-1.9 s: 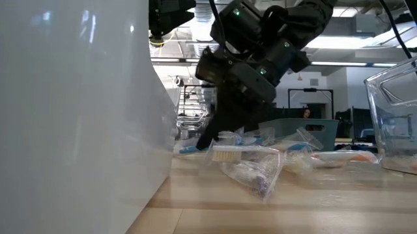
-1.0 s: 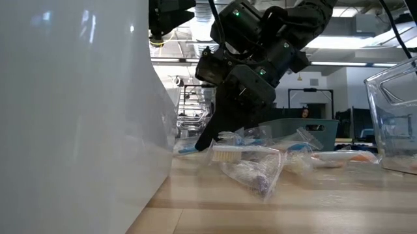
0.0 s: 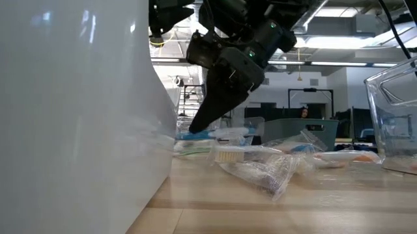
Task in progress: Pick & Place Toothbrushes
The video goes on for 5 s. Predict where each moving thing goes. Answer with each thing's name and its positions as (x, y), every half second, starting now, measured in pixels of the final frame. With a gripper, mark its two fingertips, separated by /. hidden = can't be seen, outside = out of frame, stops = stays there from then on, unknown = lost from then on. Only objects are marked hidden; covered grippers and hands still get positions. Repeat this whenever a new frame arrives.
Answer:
wrapped blue toothbrush: (216, 133) (216, 122) (196, 84) (180, 40) (171, 16) hidden hidden hidden hidden hidden hidden
large glossy white bin: (78, 116) (78, 116) (78, 116) (78, 116) (78, 116) (78, 116) (78, 116) (78, 116) (81, 116) (84, 116) (88, 116)
robot's left gripper: (194, 11)/(195, 0) outside outside outside outside outside outside stops
robot's right gripper: (192, 133)/(192, 133) (198, 124)/(198, 124) (179, 85)/(179, 85) (158, 41)/(158, 41) outside outside outside outside (44, 73)/(44, 73) (69, 103)/(69, 103) (80, 112)/(79, 112)

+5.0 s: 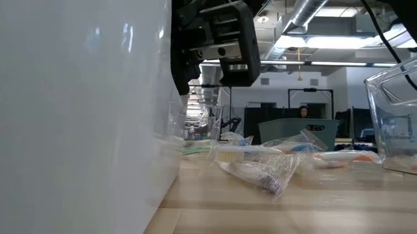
robot's left gripper: outside outside outside outside outside outside outside outside outside outside (161, 28)/(164, 22)
robot's right gripper: (80, 112)/(79, 112) (78, 109)/(67, 108) (62, 89)/(47, 89) outside outside outside outside outside outside (188, 57)/(189, 63) (206, 107)/(205, 111)

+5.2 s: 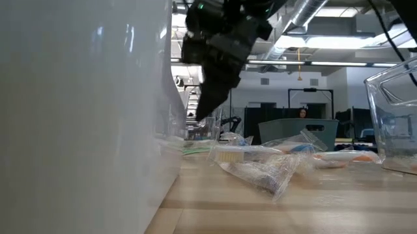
wrapped green toothbrush: (206, 150) (206, 150) (206, 150) (206, 150) (206, 150) (206, 150) (206, 150) (206, 145) (207, 136) (206, 119) (199, 68)
robot's left gripper: (162, 28)/(165, 20) (163, 27)/(164, 19) (162, 30)/(163, 22) (162, 30)/(163, 22) (162, 31)/(163, 22) (162, 31)/(163, 22) (162, 31)/(163, 22) (162, 31)/(163, 22) (162, 31)/(163, 22) (161, 33)/(162, 25) (142, 24)/(144, 15)
robot's right gripper: (198, 114)/(198, 119) (202, 138)/(200, 141) (195, 137)/(193, 139) (191, 151)/(191, 152) (193, 160)/(193, 160) (197, 157)/(196, 156) (197, 153)/(196, 152) (196, 152)/(196, 152) (196, 151)/(196, 151) (188, 119)/(188, 119) (184, 69)/(184, 69)

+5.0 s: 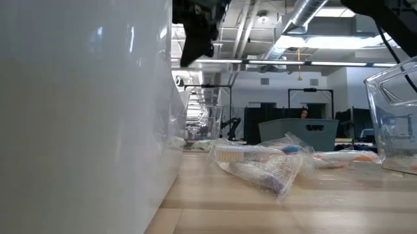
wrapped green toothbrush: (199, 68) (198, 70) (199, 80) (205, 113) (207, 120) (207, 139) (206, 143) stops
robot's left gripper: (142, 24)/(144, 15) (136, 16)/(137, 5) (135, 6)/outside outside outside outside outside outside outside outside outside
robot's right gripper: (184, 69)/(184, 69) (198, 70)/(198, 70) (193, 87)/(193, 87) (201, 116)/(201, 116) (212, 119)/(212, 119) (210, 136)/(210, 136) (209, 135)/(213, 135) (199, 108)/(214, 111) (205, 46)/(217, 53) outside/(226, 2) outside

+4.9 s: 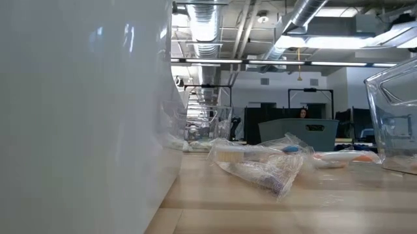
wrapped blue and white toothbrush: (265, 149) (265, 149) (265, 149) (265, 149) (265, 149) (265, 149) (265, 149) (265, 149) (267, 149) (272, 149) (276, 150)
robot's right gripper: outside outside (259, 16)/(259, 22) (259, 78)/(275, 90) (235, 69)/(257, 89) (231, 80)/(255, 96) (227, 116)/(252, 130) (228, 137)/(254, 149) (227, 139)/(252, 150) (231, 152)/(253, 160) (243, 157)/(245, 157)

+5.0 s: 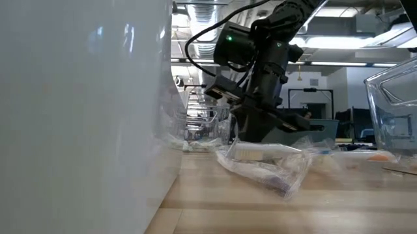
wrapped blue and white toothbrush: (276, 150) (273, 132) (263, 110) (273, 136) (270, 133) (280, 140) (277, 142) (276, 143) (275, 144) stops
robot's right gripper: (243, 157)/(245, 157) (245, 142)/(248, 143) (242, 95)/(242, 95) (250, 129)/(250, 129) (246, 130)/(246, 130) (256, 144)/(259, 145) (244, 141)/(250, 143) (242, 140)/(250, 143) (240, 151)/(255, 155) (229, 147)/(241, 151) (232, 149)/(242, 152)

